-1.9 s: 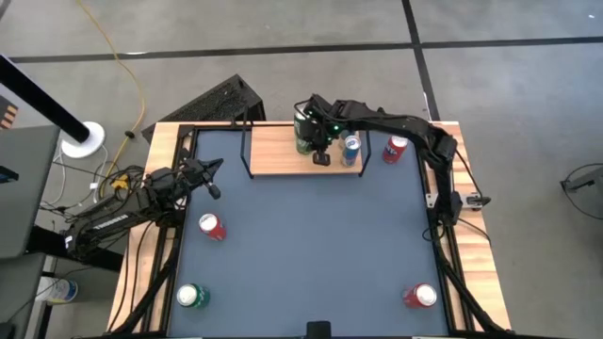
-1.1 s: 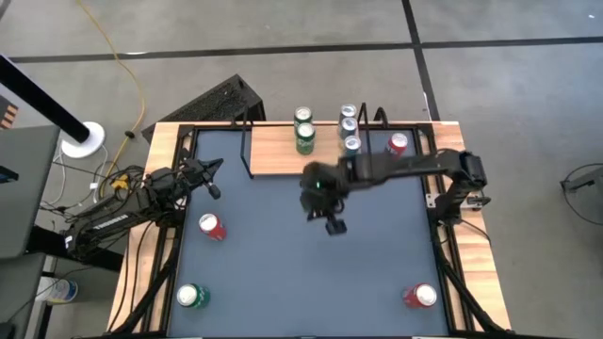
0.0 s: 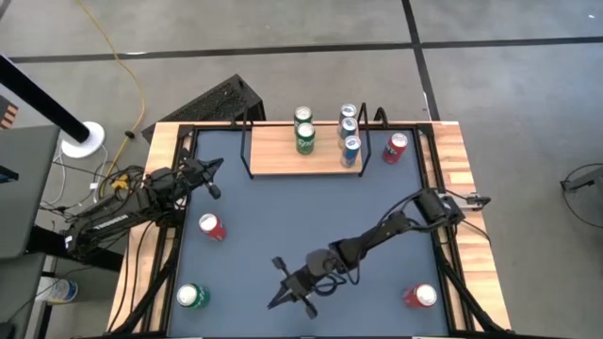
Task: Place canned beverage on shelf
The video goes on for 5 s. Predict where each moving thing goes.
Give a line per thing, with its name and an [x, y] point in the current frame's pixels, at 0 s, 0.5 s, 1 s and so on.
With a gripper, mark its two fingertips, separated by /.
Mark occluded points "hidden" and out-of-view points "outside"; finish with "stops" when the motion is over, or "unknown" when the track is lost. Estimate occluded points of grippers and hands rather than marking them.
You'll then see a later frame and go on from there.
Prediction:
robot's left gripper: [223, 160]/[223, 160] [226, 161]/[226, 161] [226, 168]/[226, 168] [223, 213]/[223, 213] [205, 275]/[205, 275] [193, 312]/[193, 312] [204, 300]/[196, 310] [210, 296]/[193, 315] [202, 289]/[187, 309] [196, 287]/[183, 308] [197, 289]/[184, 310]
robot's right gripper: [268, 306]/[268, 306] [268, 306]/[268, 306] [268, 305]/[268, 305] [266, 300]/[266, 300] [263, 289]/[263, 289] [262, 287]/[262, 287] [261, 282]/[261, 282] [260, 279]/[260, 279] stops

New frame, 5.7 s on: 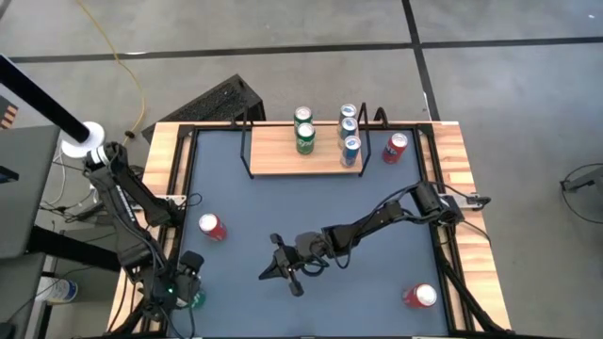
green soda can: [189, 296] [200, 286] [211, 276] [222, 266] [224, 264] [224, 264] [224, 264] [227, 263] [234, 262] [250, 259] [257, 257]
red soda can: [213, 227] [213, 227] [213, 227] [213, 227] [213, 227] [213, 227] [213, 227] [213, 226] [215, 225] [223, 219] [234, 209]
robot's left gripper: [193, 281]/[181, 300] [204, 273]/[192, 292] [219, 265]/[207, 283] [236, 259]/[224, 276] [238, 263]/[225, 282] [208, 263]/[201, 284] [206, 271]/[205, 290] [216, 267]/[216, 275] [227, 269]/[227, 269] [242, 261]/[242, 261] [248, 257]/[248, 257]
robot's right gripper: [260, 279]/[260, 279] [260, 278]/[260, 278] [261, 279]/[261, 279] [258, 268]/[258, 267] [254, 266]/[251, 252] [248, 268]/[244, 246] [239, 276]/[235, 256] [247, 286]/[243, 266] [252, 289]/[248, 269] [262, 277]/[258, 255] [260, 266]/[255, 246]

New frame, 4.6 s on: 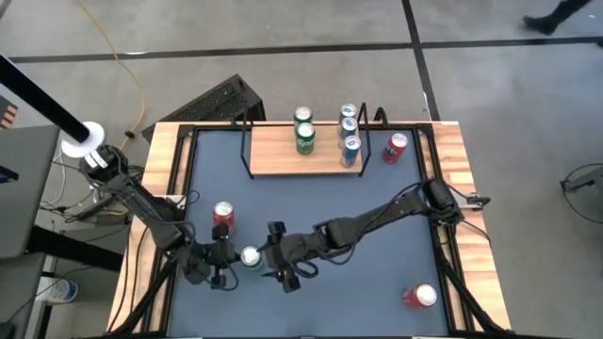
red soda can: [224, 218] [236, 206] [236, 206] [237, 206] [239, 205] [241, 204] [243, 203] [243, 202] [242, 205] stops
robot's left gripper: [244, 259]/[244, 259] [248, 258]/[248, 258] [243, 255]/[243, 255] [235, 207]/[235, 208] [234, 198]/[240, 209] [235, 193]/[244, 205] [237, 198]/[246, 210] [235, 200]/[243, 212] [240, 198]/[246, 208] [236, 197]/[241, 206] [240, 197]/[246, 212]

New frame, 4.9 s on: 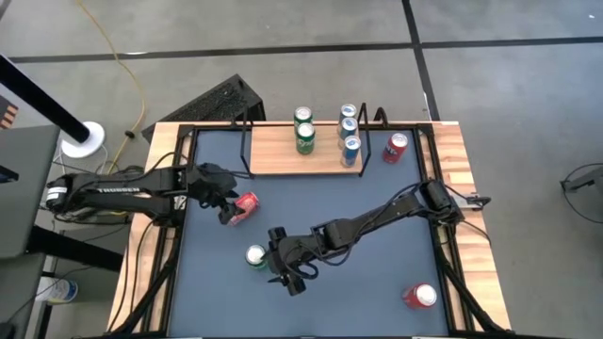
red soda can: [241, 208] [241, 208] [241, 208] [244, 201] [243, 186] [246, 193] [253, 193] [258, 192] [260, 193] [261, 197] [262, 201]
robot's left gripper: [240, 197]/[245, 211] [238, 196]/[247, 212] [235, 203]/[245, 220] [244, 195]/[250, 208] [248, 179]/[255, 194] [249, 186]/[256, 202] [248, 189]/[255, 205] [244, 190]/[252, 208] [243, 190]/[251, 209] [250, 189]/[256, 209] [271, 189]/[276, 209]
robot's right gripper: [268, 281]/[262, 260] [269, 281]/[262, 260] [269, 279]/[262, 259] [270, 279]/[264, 259] [273, 285]/[266, 265] [269, 282]/[263, 262] [268, 281]/[262, 261] [267, 278]/[262, 257] [276, 272]/[271, 251] [283, 274]/[278, 253] [287, 279]/[283, 257]

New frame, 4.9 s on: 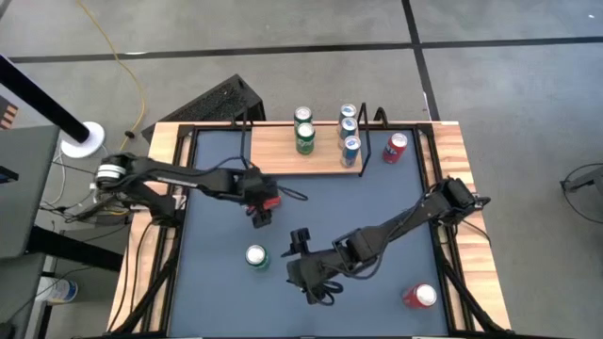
red soda can: [262, 202] [263, 198] [260, 199] [261, 200] [256, 195] [246, 194] [245, 195] [244, 194] [258, 191] [264, 190] [264, 189]
robot's left gripper: [267, 189]/[272, 209] [275, 187]/[278, 207] [270, 195]/[269, 212] [281, 194]/[281, 212] [266, 178]/[268, 194] [253, 180]/[258, 195] [250, 181]/[257, 196] [250, 180]/[258, 198] [248, 179]/[256, 196] [256, 177]/[260, 200] [264, 172]/[264, 194]
robot's right gripper: [287, 278]/[282, 257] [289, 278]/[285, 256] [290, 282]/[286, 260] [290, 280]/[287, 258] [285, 281]/[281, 258] [277, 271]/[274, 249] [276, 270]/[273, 247] [276, 271]/[274, 248] [276, 269]/[274, 247] [285, 274]/[282, 251] [294, 280]/[291, 258]

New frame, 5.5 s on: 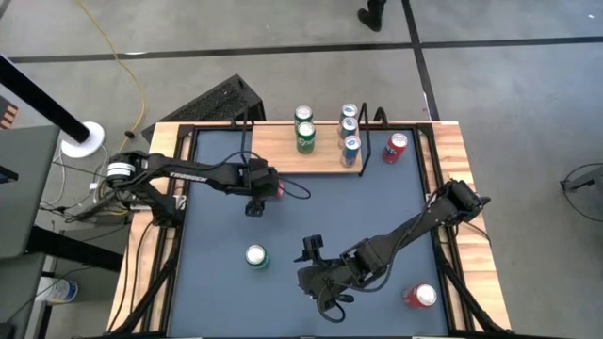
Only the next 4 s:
red soda can: [264, 188] [262, 195] [260, 202] [259, 208] [254, 211] [244, 211] stops
robot's left gripper: [266, 181]/[264, 201] [265, 187]/[262, 208] [260, 200]/[256, 219] [261, 198]/[259, 214] [263, 205]/[257, 223] [255, 205]/[250, 223] stops
robot's right gripper: [300, 284]/[295, 262] [297, 279]/[294, 257] [297, 279]/[294, 257] [297, 279]/[293, 257] [278, 258]/[278, 237] [254, 228]/[256, 205] [253, 224]/[256, 197] [252, 224]/[255, 194] [245, 225]/[248, 196]

